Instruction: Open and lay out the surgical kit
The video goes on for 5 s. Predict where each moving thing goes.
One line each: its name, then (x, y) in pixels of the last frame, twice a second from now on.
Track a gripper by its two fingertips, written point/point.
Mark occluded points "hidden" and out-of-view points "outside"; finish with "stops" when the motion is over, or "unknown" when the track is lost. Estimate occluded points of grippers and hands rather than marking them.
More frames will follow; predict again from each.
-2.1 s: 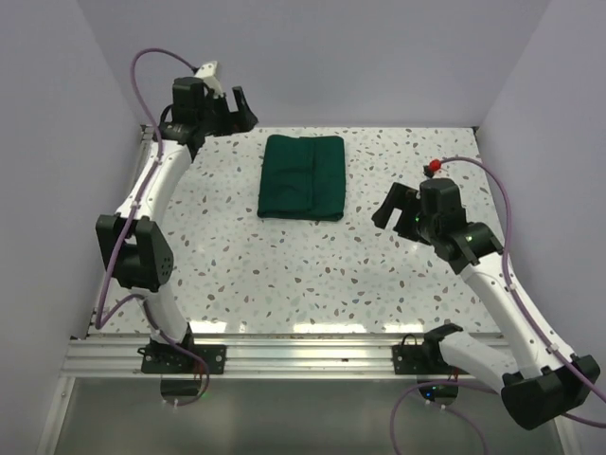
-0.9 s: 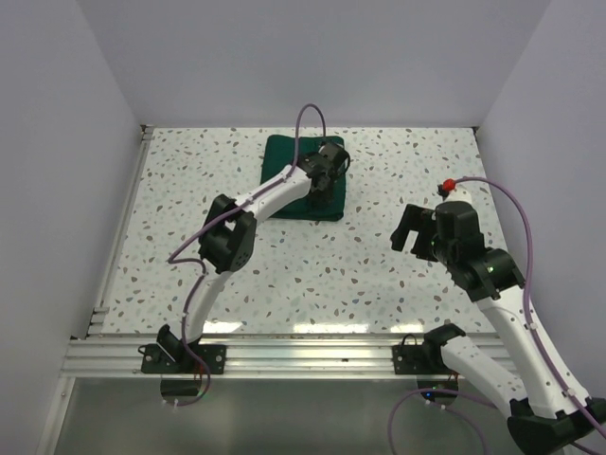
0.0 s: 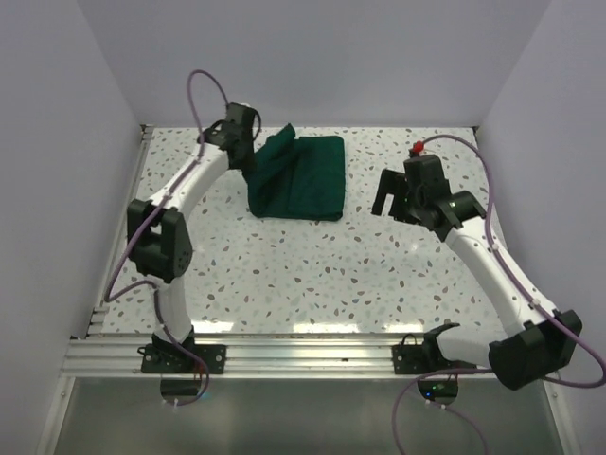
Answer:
green surgical cloth: (296, 176) (273, 179) (273, 179) (278, 179) (289, 180) (307, 184) stops
robot's left gripper: (242, 166)/(249, 166) (202, 211)/(233, 207) (199, 218)/(230, 215) (203, 218)/(233, 215) (203, 212)/(234, 209) (200, 228)/(231, 224) (203, 227)/(233, 224) (200, 233)/(231, 229) (200, 235)/(231, 231) (202, 237)/(233, 233) (204, 239)/(234, 235)
robot's right gripper: (374, 208)/(407, 215) (292, 188)/(322, 187) (283, 209)/(304, 206) (300, 201)/(300, 201) (379, 196)/(380, 196) (389, 206)/(417, 210) (381, 156)/(401, 163) (394, 160)/(406, 166) (398, 166)/(408, 170) (401, 170)/(403, 171) (404, 170)/(404, 170)

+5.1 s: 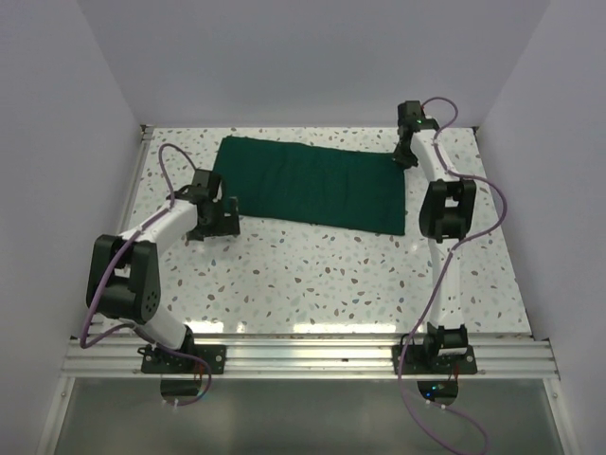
robot's left gripper: (204, 238)/(235, 234) (207, 223)/(238, 219) (212, 203)/(243, 199) (217, 209)/(247, 204) (213, 220)/(244, 216) (211, 220)/(242, 215) (211, 220)/(242, 215) (211, 221)/(242, 216) (242, 211)/(271, 210) (301, 227)/(329, 229) (320, 233)/(348, 234)
robot's right gripper: (405, 168)/(405, 168) (395, 159)/(396, 159) (343, 212)/(343, 212) (333, 226)/(358, 224) (320, 204)/(342, 202) (314, 222)/(329, 219) (328, 225)/(328, 225) (397, 186)/(398, 186) (404, 190)/(434, 197) (382, 210)/(413, 219) (383, 227)/(415, 236)

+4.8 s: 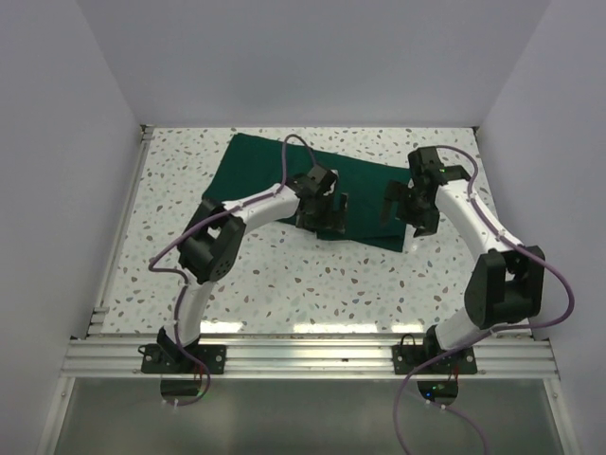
green surgical cloth: (309, 191) (309, 191) (309, 191) (308, 191) (304, 204) (292, 240) (291, 244) (291, 244) (291, 243) (291, 243) (296, 241)
robot's left gripper: (316, 230)/(344, 232) (328, 240)/(342, 240) (332, 235)/(332, 235) (317, 216)/(317, 216) (342, 299)/(342, 299) (354, 354)/(391, 346) (265, 276)/(299, 258) (193, 184)/(225, 177) (188, 178)/(213, 170) (203, 185)/(218, 181) (213, 199)/(213, 199)
robot's right gripper: (381, 225)/(413, 234) (383, 231)/(415, 240) (382, 230)/(415, 238) (390, 227)/(424, 235) (357, 254)/(391, 262) (354, 266)/(389, 269) (351, 261)/(385, 261) (363, 227)/(395, 235) (390, 213)/(418, 227) (386, 209)/(408, 221) (393, 206)/(393, 206)

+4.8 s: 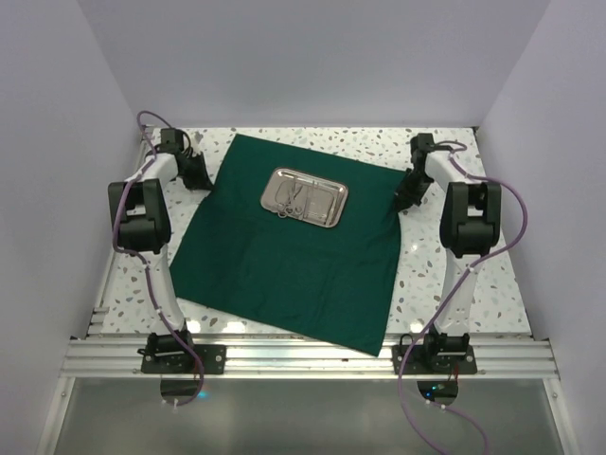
green surgical cloth: (292, 242) (305, 241) stops
steel scissors: (291, 201) (284, 205) (284, 205) (284, 205) (284, 205) (285, 205) (286, 206) (286, 204) (300, 208) (345, 244) (360, 273)
ring-handled steel forceps: (288, 196) (278, 200) stops
robot's left gripper: (214, 189)/(214, 189) (206, 218)/(206, 218) (197, 186)/(197, 186) (185, 190)/(211, 180) (206, 224)/(225, 207) (200, 213)/(223, 200) (192, 218)/(215, 206) (195, 221)/(218, 211) (196, 221)/(220, 212) (198, 221)/(222, 213) (203, 221)/(226, 214)
robot's right gripper: (396, 211)/(396, 211) (382, 182)/(382, 182) (386, 187)/(386, 187) (376, 170)/(400, 184) (261, 176)/(289, 172) (280, 191)/(303, 188) (280, 206)/(294, 203) (283, 200)/(285, 200) (287, 194)/(287, 194) (345, 238)/(345, 238) (353, 268)/(383, 265)

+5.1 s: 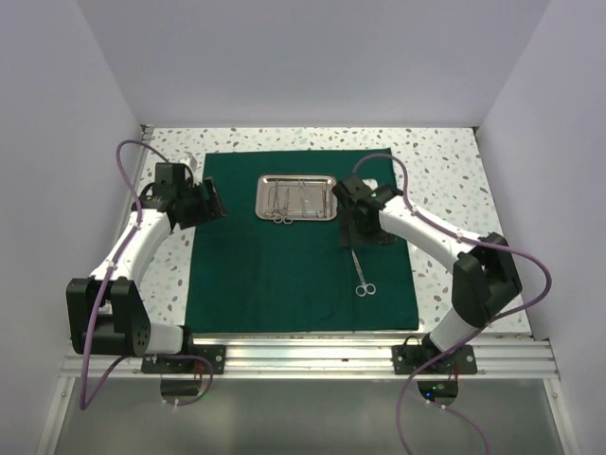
steel scissors: (285, 208) (285, 208) (285, 208) (285, 209) (288, 211) (303, 203) (358, 259) (364, 265) stops
robot's left gripper: (203, 220)/(226, 213) (196, 222)/(220, 214) (190, 229)/(214, 221) (191, 230)/(216, 224) (192, 231)/(218, 225) (191, 230)/(217, 225) (218, 221)/(243, 218) (248, 189)/(271, 187) (273, 177)/(293, 177) (274, 184)/(284, 184) (277, 184)/(277, 184)
robot's right gripper: (351, 246)/(381, 243) (291, 183)/(312, 181) (284, 199)/(296, 199) (283, 200)/(290, 200) (285, 205)/(286, 205) (301, 192)/(303, 191) (357, 247)/(359, 246) (341, 232)/(367, 227) (348, 226)/(375, 222) (364, 233)/(392, 230) (368, 231)/(396, 229)

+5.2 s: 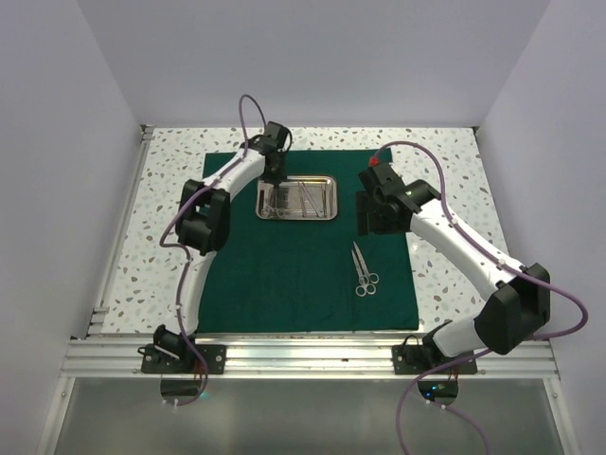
ring-handled steel forceps: (274, 201) (276, 194) (280, 187) (288, 188) (313, 208) (343, 248) (357, 270) stops
thin steel tweezers: (303, 199) (303, 199) (303, 199) (303, 199) (303, 199) (303, 199) (303, 199) (303, 199) (303, 199) (299, 198) (291, 197)
robot's left gripper: (276, 183)/(276, 183) (284, 168)/(284, 168) (289, 162)/(289, 162) (288, 154)/(288, 154) (271, 161)/(283, 158) (237, 166)/(249, 164) (241, 168)/(251, 167) (260, 171)/(269, 171) (291, 183)/(301, 182) (295, 179)/(303, 179) (293, 181)/(293, 181)
robot's right gripper: (366, 231)/(394, 229) (318, 196)/(343, 194) (288, 186)/(309, 187) (276, 189)/(287, 188) (293, 199)/(293, 199) (348, 268)/(348, 268) (348, 280)/(374, 277) (350, 236)/(379, 234) (358, 245)/(387, 242) (364, 252)/(393, 248) (369, 242)/(398, 241)

